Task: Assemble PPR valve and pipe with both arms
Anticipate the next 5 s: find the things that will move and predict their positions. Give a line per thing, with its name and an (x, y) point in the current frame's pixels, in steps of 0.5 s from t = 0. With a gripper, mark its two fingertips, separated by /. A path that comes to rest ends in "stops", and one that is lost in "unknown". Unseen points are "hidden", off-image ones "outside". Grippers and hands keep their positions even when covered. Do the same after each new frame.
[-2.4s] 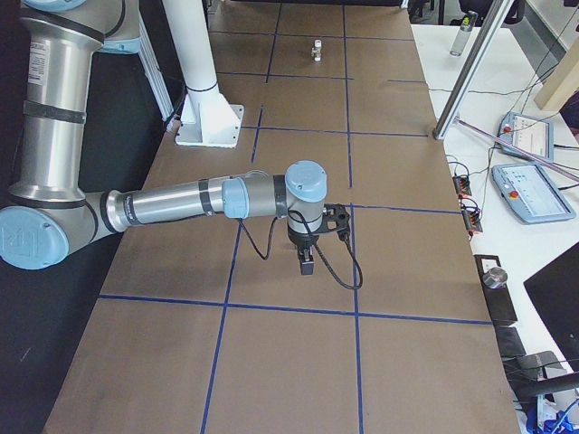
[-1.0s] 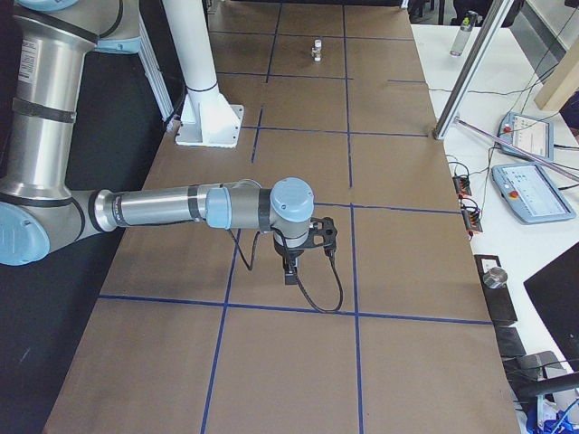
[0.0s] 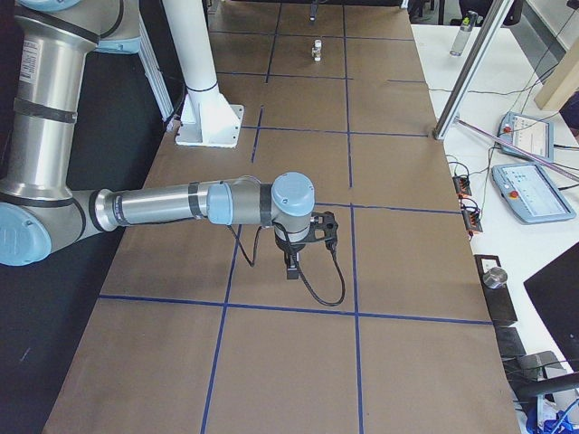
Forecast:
white PPR valve: (317, 51) (317, 51) (317, 51) (317, 51) (317, 51) (317, 59) (318, 69) (318, 80) (316, 94) (314, 107) (312, 120)
robot's left gripper: (311, 20)/(309, 27) (316, 31)/(315, 39) (318, 37)/(317, 46) (316, 40)/(315, 49) (315, 44)/(314, 50) (315, 46)/(315, 49) (324, 49)/(324, 52) (314, 75)/(315, 77) (314, 101)/(315, 105) (312, 112)/(312, 116) (310, 114)/(310, 118)

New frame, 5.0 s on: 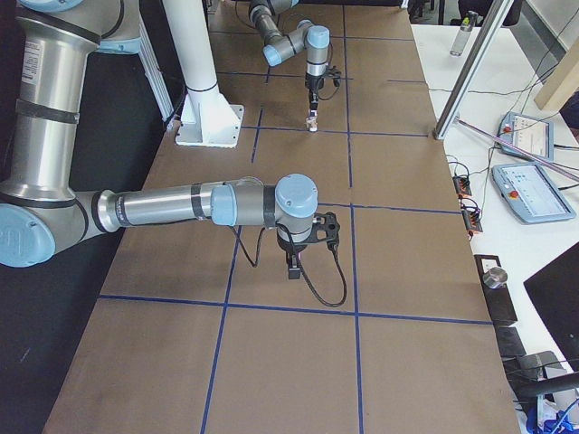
small metal pipe fitting: hidden hidden hidden hidden (300, 243) (300, 243) (300, 243) (300, 243) (300, 243) (301, 240) (309, 208)
robot's left gripper: (310, 114)/(310, 118) (309, 115)/(309, 119) (308, 115)/(308, 120) (308, 110)/(308, 120) (307, 104)/(307, 114) (308, 89)/(309, 97) (309, 82)/(310, 89) (309, 80)/(310, 88) stops
robot's right gripper: (291, 242)/(293, 272) (290, 243)/(292, 273) (290, 243)/(292, 274) (290, 243)/(292, 274) (289, 232)/(293, 261) (295, 217)/(296, 243) (293, 224)/(297, 247) (292, 230)/(296, 251) (296, 229)/(301, 249) (297, 236)/(299, 247) (300, 229)/(301, 236)

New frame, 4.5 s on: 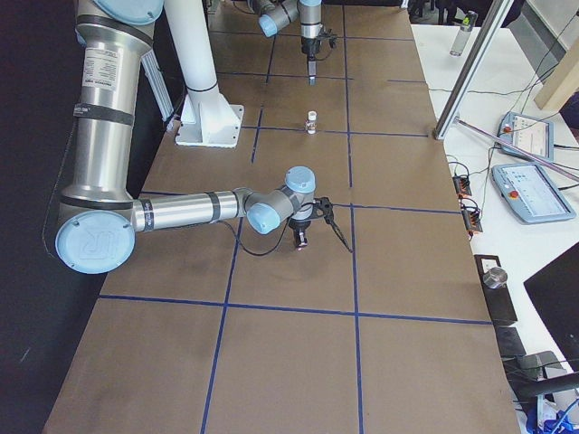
small metal pipe fitting: (300, 243) (308, 211) (315, 179) (315, 155) (313, 132) (312, 109) stops
robot's left gripper: (309, 80)/(310, 88) (309, 78)/(310, 85) (307, 69)/(308, 76) (304, 63)/(305, 71) stops
robot's right gripper: (297, 235)/(300, 247) (299, 232)/(300, 239) (313, 179)/(313, 186) (313, 119)/(312, 125) (314, 99)/(311, 104) (312, 103)/(309, 107) stops

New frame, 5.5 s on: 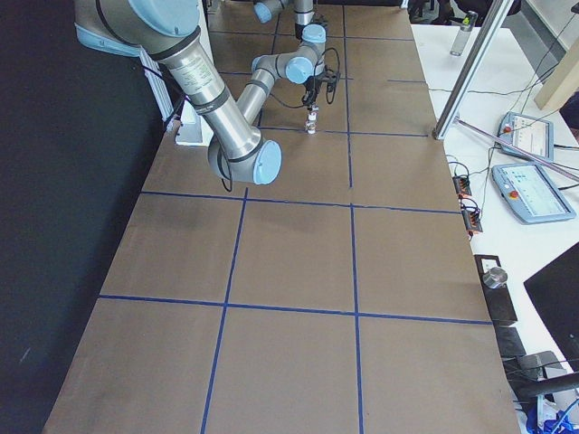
robot's left gripper: (303, 62)/(303, 71) (303, 62)/(303, 71) (303, 62)/(303, 70) (303, 62)/(303, 70) (303, 62)/(303, 70) (302, 61)/(303, 70) (303, 52)/(301, 61) (307, 30)/(303, 39) (308, 9)/(302, 17) outside/(305, 1) outside/(303, 2)
robot's right gripper: (312, 106)/(310, 110) (312, 107)/(309, 111) (312, 107)/(309, 112) (314, 103)/(307, 115) (315, 98)/(307, 113) (312, 107)/(304, 125) (318, 154)/(314, 173) (325, 216)/(326, 242) (317, 279)/(323, 311) (308, 289)/(315, 323) (301, 285)/(309, 318)

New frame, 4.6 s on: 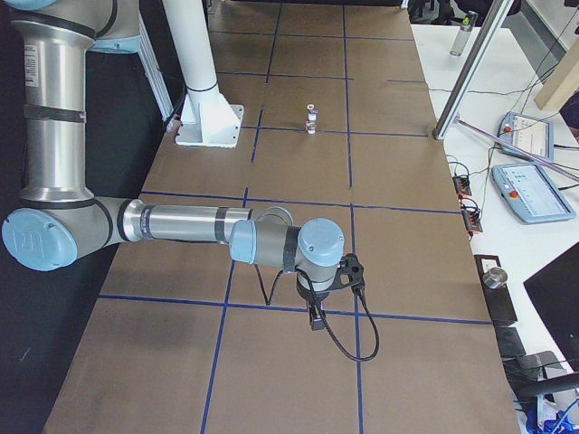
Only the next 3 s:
robot's right gripper: (307, 288)/(314, 321) (299, 285)/(306, 319) (295, 284)/(301, 318) (289, 285)/(295, 319) (289, 281)/(295, 314) (290, 278)/(296, 311) (286, 278)/(292, 311)

